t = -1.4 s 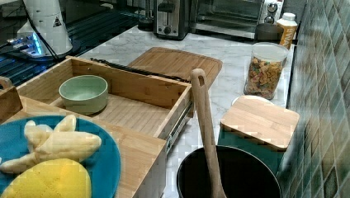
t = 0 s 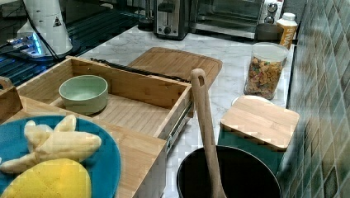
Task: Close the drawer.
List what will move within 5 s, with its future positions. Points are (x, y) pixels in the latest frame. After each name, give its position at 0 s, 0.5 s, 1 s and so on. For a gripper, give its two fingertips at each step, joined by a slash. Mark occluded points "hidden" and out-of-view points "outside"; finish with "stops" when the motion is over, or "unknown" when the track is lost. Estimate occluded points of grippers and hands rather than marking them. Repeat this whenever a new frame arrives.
wooden drawer with black handle: (111, 98) (111, 98) (111, 98) (111, 98) (111, 98) (111, 99) (105, 104) (94, 113) (79, 127) (64, 141) (61, 144)
light green bowl: (84, 95) (84, 95) (84, 95) (84, 95) (84, 95) (83, 95) (76, 99) (66, 107) hidden hidden hidden
black robot gripper: outside outside (184, 34)/(187, 34) (173, 51)/(177, 50) (163, 65)/(167, 64) (153, 76)/(157, 76) (144, 81)/(148, 80) (135, 91)/(139, 91) (121, 105)/(125, 105) (107, 119)/(112, 119) (104, 122)/(109, 121)

